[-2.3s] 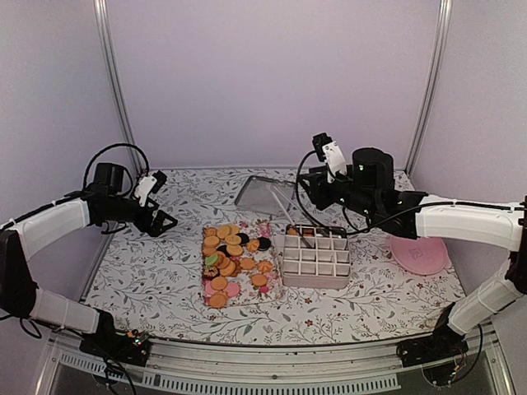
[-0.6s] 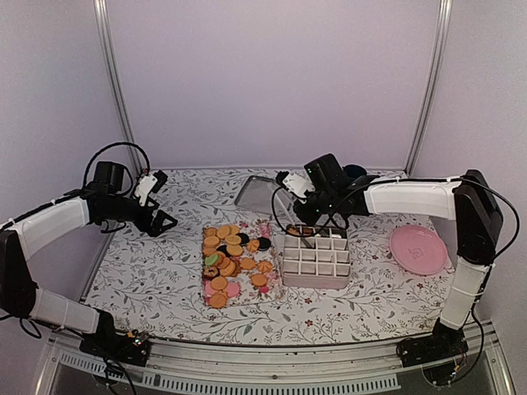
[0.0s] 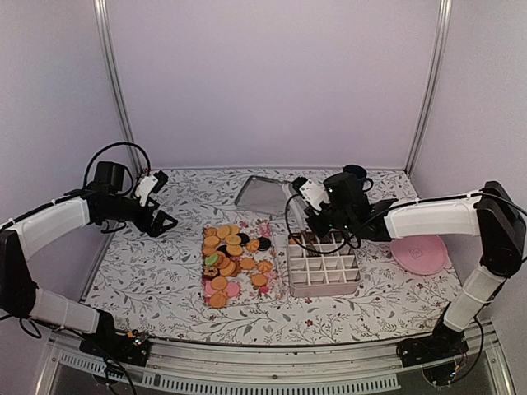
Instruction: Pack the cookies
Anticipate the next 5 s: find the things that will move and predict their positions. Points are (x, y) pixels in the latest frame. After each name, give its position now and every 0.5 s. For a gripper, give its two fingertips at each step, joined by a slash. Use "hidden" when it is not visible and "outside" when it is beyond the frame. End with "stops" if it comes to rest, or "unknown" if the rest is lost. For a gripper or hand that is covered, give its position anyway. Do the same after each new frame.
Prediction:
metal tongs with white handle: (301, 215) (307, 206) (314, 197) (318, 191) (268, 186) (244, 180) (241, 184) (236, 182) (235, 186) (235, 191) (236, 192)
robot's left gripper: (159, 207)/(177, 223) (160, 208)/(177, 226) (169, 209)/(185, 228) (179, 210)/(194, 229) (216, 205)/(218, 224) (220, 216)/(217, 224) (218, 223)/(217, 225) (216, 226)/(216, 226) (213, 228)/(213, 228) (211, 232)/(211, 232) (211, 234)/(211, 234)
robot's right gripper: (306, 211)/(306, 211) (312, 206)/(313, 206) (317, 201)/(317, 201) (325, 181)/(325, 181) (272, 176)/(272, 176) (248, 170)/(248, 169) (244, 173)/(245, 173) (239, 169)/(240, 169) (252, 192)/(263, 176) (260, 176)/(260, 163) (247, 187)/(245, 177)

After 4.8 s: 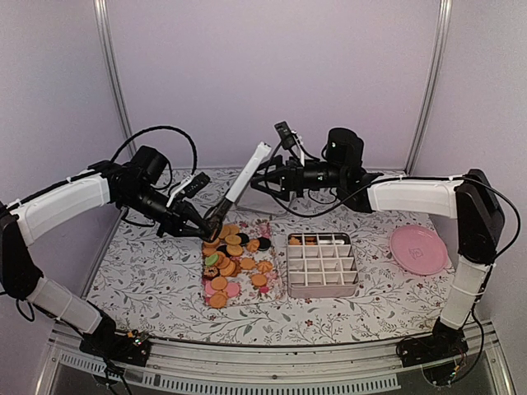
metal tongs with white handle: (236, 192) (236, 192) (236, 192) (236, 192) (237, 192) (241, 189) (252, 195) (262, 201) (266, 206) (267, 212) (266, 218)
robot's left gripper: (211, 234)/(211, 234) (211, 234)/(211, 234) (211, 234)/(211, 234) (211, 234)/(211, 234) (211, 234)/(211, 234) (211, 231)/(211, 235) (188, 207)/(195, 223) (161, 218)/(173, 230) stops
robot's right gripper: (251, 186)/(250, 175) (244, 184)/(242, 176) (240, 186)/(238, 180) (239, 185)/(238, 180) (238, 185)/(238, 179) (240, 182)/(240, 179) (248, 179)/(252, 175) (258, 197)/(265, 192) (261, 203)/(270, 197) (255, 211)/(264, 205) (253, 219)/(263, 213)

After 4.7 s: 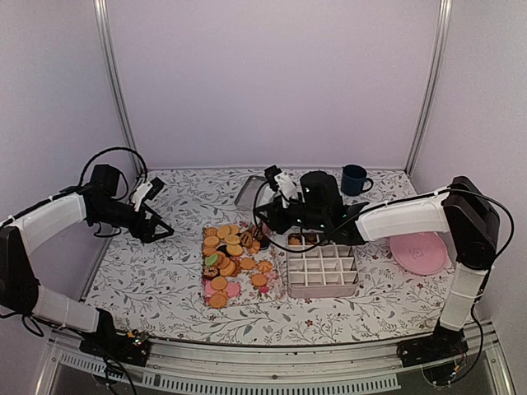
metal tongs with white handle: (266, 214) (265, 222) (269, 219) (273, 221) (275, 229) (277, 234) (272, 234) (271, 234) (276, 228) (304, 197) (330, 207)
orange swirl cookie: (264, 266) (264, 266) (264, 266) (264, 266) (264, 266) (264, 266) (264, 266) (264, 265) (267, 259) (288, 224) (314, 235)
robot's right gripper: (254, 212)/(263, 206) (253, 224)/(262, 217) (259, 221)/(267, 214) (263, 224)/(272, 218) (269, 230)/(280, 222) (268, 233)/(279, 225) (261, 230)/(272, 223) (262, 234)/(271, 228) (262, 225)/(271, 219) (297, 186)/(307, 181) (322, 198)/(332, 194)

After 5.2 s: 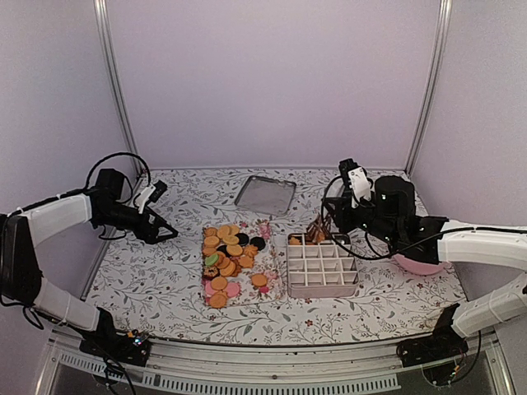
metal tongs with white handle: (332, 207) (339, 209) (339, 209) (330, 205) (295, 213) (265, 244) (267, 239) (268, 235) (335, 198) (349, 203) (350, 208)
orange swirl cookie: (316, 235) (325, 239) (326, 240) (326, 241) (326, 241) hidden hidden hidden (326, 241) stops
round orange cookie: (259, 280) (259, 280) (259, 280) (259, 280) (259, 280) (259, 278) (259, 271) (260, 265) (322, 223) (337, 228) (340, 236)
robot's right gripper: (325, 200)/(334, 196) (331, 202)/(341, 198) (331, 201)/(343, 196) (328, 200)/(340, 195) (277, 210)/(288, 202) (254, 241)/(265, 231) (253, 247)/(263, 238) (260, 231)/(269, 224) (337, 180)/(347, 176) (345, 195)/(355, 191) (347, 200)/(357, 196)

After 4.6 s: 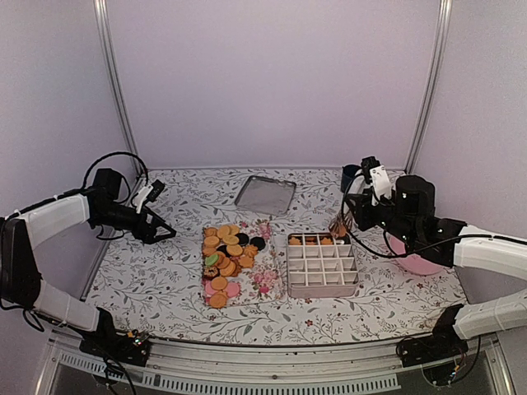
metal tongs with white handle: (350, 205) (350, 208) (339, 209) (303, 203) (272, 211) (257, 225) (253, 233) (256, 232) (263, 227) (265, 226) (258, 232)
round orange cookie: (338, 230) (340, 237) (342, 241) (342, 241) hidden hidden hidden hidden hidden hidden hidden
robot's right gripper: (346, 196)/(356, 192) (347, 201)/(357, 196) (345, 202)/(358, 197) (321, 183)/(333, 177) (256, 205)/(266, 198) (244, 219)/(254, 212) (244, 229)/(254, 221) (247, 228)/(255, 222) (268, 204)/(276, 199) (259, 220)/(267, 215) (251, 226)/(261, 219)

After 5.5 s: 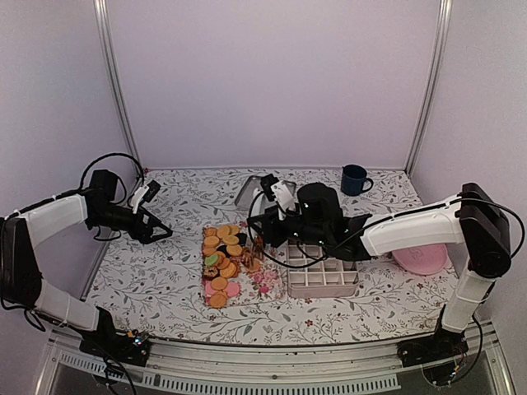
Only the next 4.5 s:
metal tongs with white handle: (255, 229) (256, 227) (259, 226) (273, 222) (286, 218) (296, 215) (259, 211) (221, 232) (210, 245) (203, 253)
round orange cookie: (253, 265) (254, 261) (257, 257) (271, 256) (284, 255) (296, 254) (296, 254) (296, 254) hidden hidden
robot's left gripper: (160, 223)/(171, 233) (160, 224)/(171, 234) (160, 224)/(171, 234) (160, 224)/(171, 234) (160, 224)/(171, 234) (160, 224)/(171, 234) (160, 224)/(171, 234) (156, 224)/(168, 234) (154, 229)/(166, 239) (165, 238)/(176, 253)
robot's right gripper: (248, 221)/(258, 215) (248, 226)/(256, 221) (256, 208)/(260, 205) (287, 194)/(292, 191) (290, 207)/(297, 203) (290, 207)/(299, 201) (276, 189)/(287, 182) (210, 206)/(221, 197) (201, 212)/(211, 203) (223, 233)/(231, 224)

